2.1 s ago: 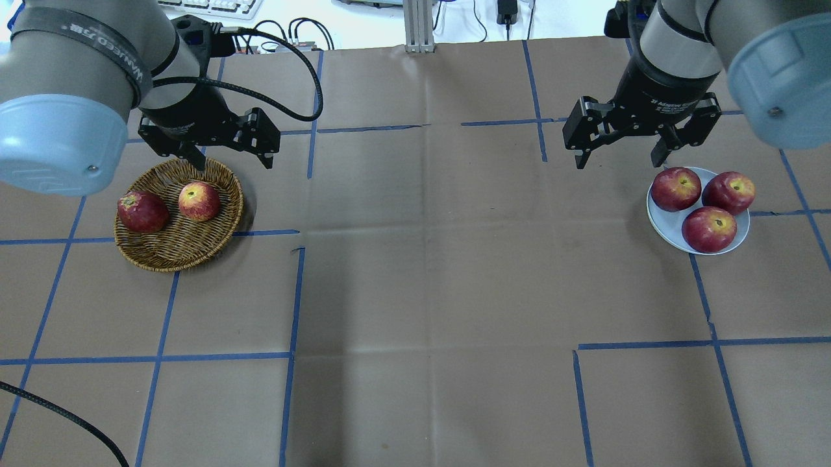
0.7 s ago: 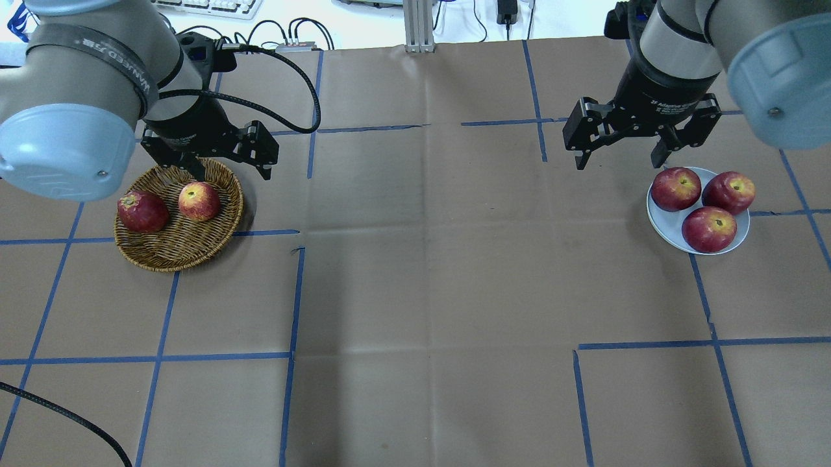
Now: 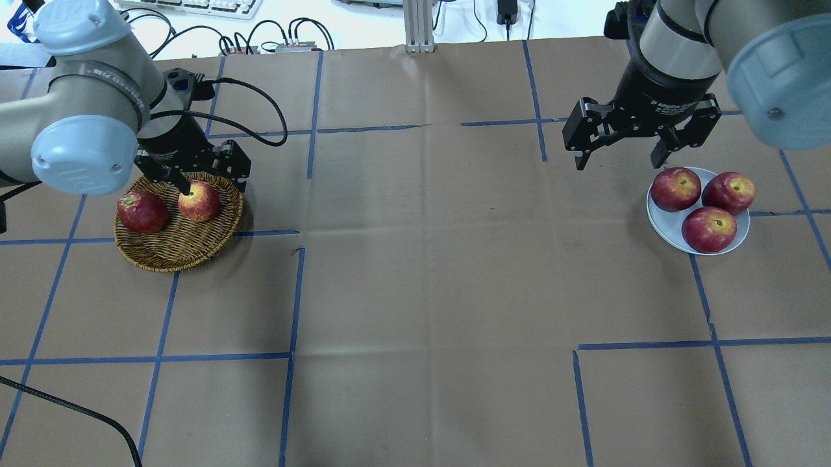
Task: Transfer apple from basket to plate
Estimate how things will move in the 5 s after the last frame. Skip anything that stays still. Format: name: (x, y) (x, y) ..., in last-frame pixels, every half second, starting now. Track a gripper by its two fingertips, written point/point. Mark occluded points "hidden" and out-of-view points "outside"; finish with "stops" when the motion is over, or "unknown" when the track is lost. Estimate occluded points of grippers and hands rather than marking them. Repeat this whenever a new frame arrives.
red-yellow apple: (199, 201) (199, 201) (198, 202) (197, 202) (222, 199) (247, 195) (293, 205) (379, 236) (421, 238) (430, 227) (431, 223)
robot's left gripper: (193, 190)/(244, 187) (170, 195)/(214, 192) (176, 190)/(217, 191) (183, 205)/(219, 205) (185, 208)/(209, 208) (179, 178)/(204, 179) (289, 207)/(315, 211) (387, 241)/(412, 247) (414, 232)/(439, 237) (418, 227)/(443, 232) (406, 207)/(450, 215)

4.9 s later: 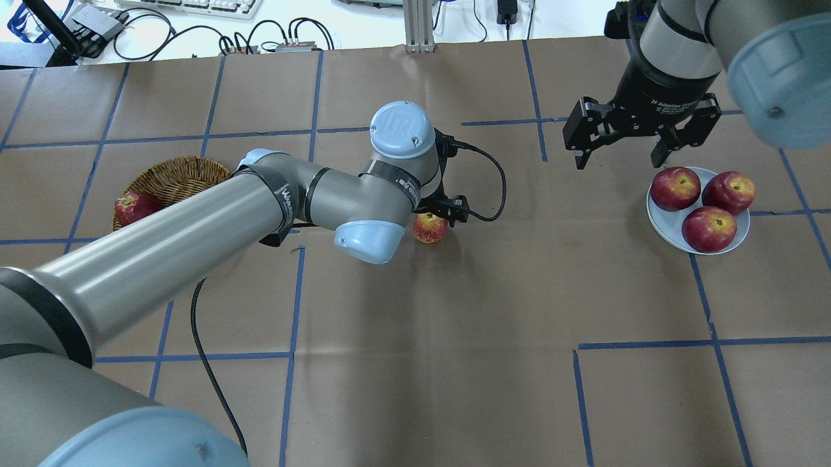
red-yellow apple: (431, 223) (431, 223) (431, 223) (431, 223) (431, 223) (431, 223) (431, 224) (430, 225) (434, 220) (445, 198) (506, 163)
robot's left gripper: (407, 212)/(450, 220) (364, 158)/(414, 166) (247, 139)/(307, 143) (201, 162)/(267, 165) (195, 159)/(263, 161) (194, 161)/(262, 163) (193, 157)/(262, 159) (192, 152)/(261, 154) stops
robot's right gripper: (582, 163)/(651, 162) (581, 163)/(651, 162) (580, 157)/(649, 156) (519, 150)/(585, 151) (437, 155)/(494, 159) (404, 186)/(452, 189) (413, 213)/(457, 215) (411, 220)/(456, 221) (420, 222)/(449, 222) (423, 208)/(449, 209) (484, 159)/(514, 160)

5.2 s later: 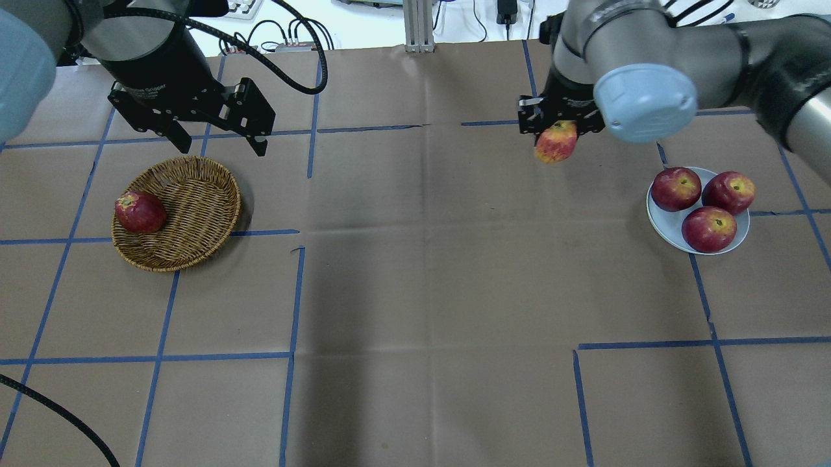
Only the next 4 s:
red-yellow apple: (556, 141) (680, 139) (732, 169) (727, 176) (722, 183) stops
robot's right gripper: (535, 142)/(566, 142) (666, 137)/(698, 135) (712, 170)/(742, 168) (707, 185)/(735, 182) (705, 184)/(733, 182) (701, 187)/(737, 184) (706, 179)/(758, 174) (689, 150)/(751, 147) (607, 154)/(675, 151)

